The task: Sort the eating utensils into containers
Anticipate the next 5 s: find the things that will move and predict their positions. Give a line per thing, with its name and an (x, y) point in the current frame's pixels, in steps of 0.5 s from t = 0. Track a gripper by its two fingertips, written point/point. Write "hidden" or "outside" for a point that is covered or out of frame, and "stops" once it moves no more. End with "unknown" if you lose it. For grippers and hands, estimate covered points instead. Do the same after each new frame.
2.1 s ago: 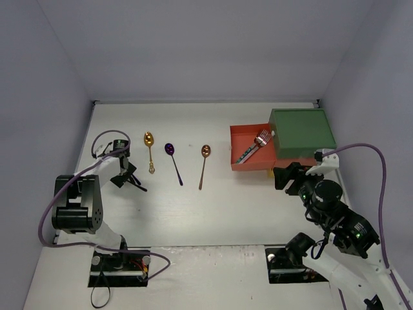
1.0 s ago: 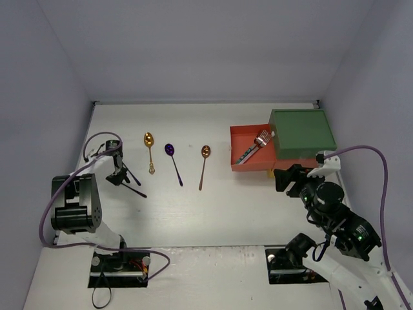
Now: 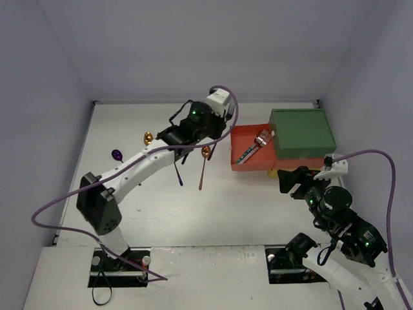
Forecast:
purple fork: (220, 132) (243, 135) (250, 147) (250, 147) (250, 147) (250, 147) (252, 147) (258, 147) hidden hidden hidden
red drawer: (254, 147) (254, 147) (254, 147) (254, 147) (254, 147) (254, 147) (256, 147) (263, 147) (283, 145) (286, 145) (286, 145)
robot's left gripper: (224, 126)/(225, 126) (254, 130)/(256, 131) (252, 133)/(260, 138) (234, 120)/(247, 127) (203, 138)/(214, 145) (210, 149)/(218, 156) (222, 145)/(228, 153) (235, 145)/(241, 153) (259, 139)/(265, 148) (260, 140)/(267, 149) (206, 107)/(224, 116)
robot's right gripper: (279, 170)/(295, 171) (282, 171)/(298, 172) (285, 171)/(302, 173) (279, 135)/(305, 141) (310, 108)/(334, 118) (320, 114)/(340, 126) (309, 122)/(327, 132) (308, 122)/(326, 132) (305, 121)/(322, 130) (304, 120)/(321, 130) (288, 98)/(315, 99)

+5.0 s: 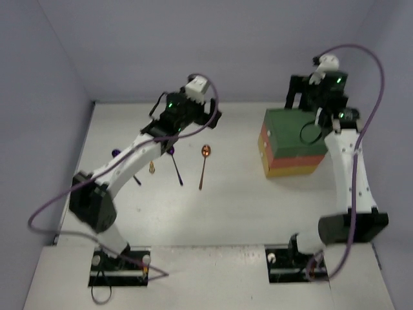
robot's left gripper: (205, 107)/(224, 116) (127, 138)/(153, 140) (105, 165)/(131, 166) stops
robot's right gripper: (287, 98)/(315, 99) (248, 133)/(266, 123) (259, 139)/(268, 131) (265, 140)/(271, 132) (266, 138)/(270, 132) (269, 136)/(272, 132) (267, 135)/(269, 133) (245, 141)/(247, 139) (252, 130)/(266, 125) (256, 131)/(270, 129) (252, 131)/(265, 130)

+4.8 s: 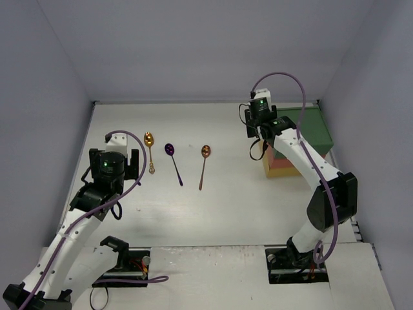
green drawer: (290, 133) (290, 133) (290, 133) (290, 133) (290, 133) (290, 133) (285, 134) (280, 134) (280, 134) (274, 135) (268, 135)
robot's right gripper: (255, 131)/(269, 129) (242, 136)/(255, 134) (250, 129)/(265, 127) (264, 138)/(280, 138) (263, 142)/(278, 142) (261, 143)/(276, 144) (264, 144)/(271, 144) (259, 142)/(270, 141) (258, 136)/(274, 135) (246, 136)/(258, 134) (239, 138)/(250, 135)

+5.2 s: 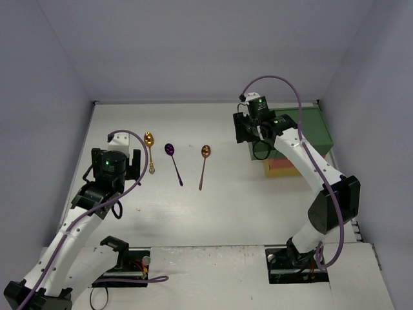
copper spoon: (204, 167) (204, 167) (204, 167) (204, 167) (204, 166) (203, 164) (200, 143) (253, 107) (261, 118) (259, 123) (257, 129)
robot's right gripper: (237, 138)/(250, 135) (229, 119)/(244, 115) (203, 149)/(212, 148) (201, 165)/(207, 165) (203, 165)/(208, 166) (202, 164)/(203, 164) (198, 136)/(199, 136) (253, 105)/(255, 105) (260, 120)/(262, 121) (259, 126)/(261, 127) (257, 129)/(259, 130)

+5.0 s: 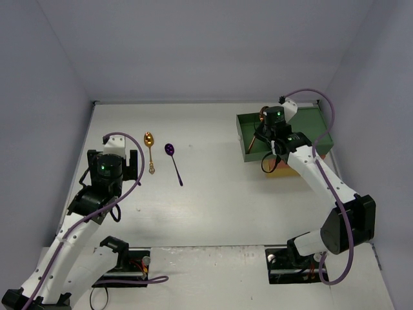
purple spoon: (175, 163) (175, 163) (175, 163) (175, 163) (175, 163) (175, 163) (175, 159) (185, 146) (251, 117) (257, 129) (257, 134)
robot's left gripper: (102, 163)/(129, 163) (102, 163)/(129, 163) (102, 163)/(129, 163) (95, 164)/(122, 162) (92, 165)/(120, 162) (93, 165)/(120, 163) (93, 165)/(120, 163) (93, 165)/(120, 163) (94, 165)/(121, 163) (94, 165)/(122, 163) (97, 165)/(124, 163)
robot's right gripper: (257, 129)/(259, 130) (255, 129)/(260, 132) (240, 117)/(251, 119) (182, 144)/(194, 140) (174, 165)/(182, 162) (172, 164)/(177, 162) (172, 161)/(174, 160) (176, 133)/(178, 133) (250, 110)/(252, 110) (257, 126)/(259, 127) (252, 128)/(260, 131)

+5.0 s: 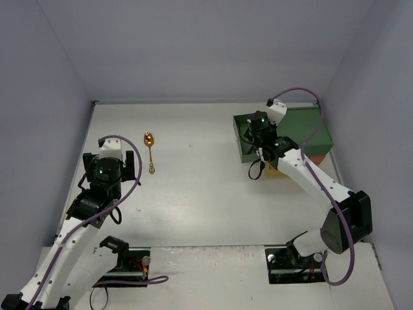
dark violet spoon: (126, 167) (126, 167) (126, 167) (125, 167) (124, 167) (127, 168) (148, 144) (171, 147) (177, 150) (180, 152) (191, 145)
robot's left gripper: (97, 165)/(124, 163) (103, 168)/(128, 163) (111, 177)/(127, 168) (118, 169)/(127, 163) (119, 166)/(122, 164) (122, 166)/(123, 166) (142, 137)/(143, 136) (167, 139)/(168, 138) (174, 141)/(176, 141) (177, 144)/(179, 143) (139, 146)/(163, 140)
robot's right gripper: (253, 128)/(260, 131) (256, 117)/(269, 120) (260, 134)/(275, 136) (258, 139)/(273, 141) (258, 141)/(273, 143) (251, 144)/(266, 144) (210, 150)/(224, 146) (182, 158)/(195, 154) (176, 154)/(185, 152) (179, 154)/(180, 153) (189, 147)/(191, 146)

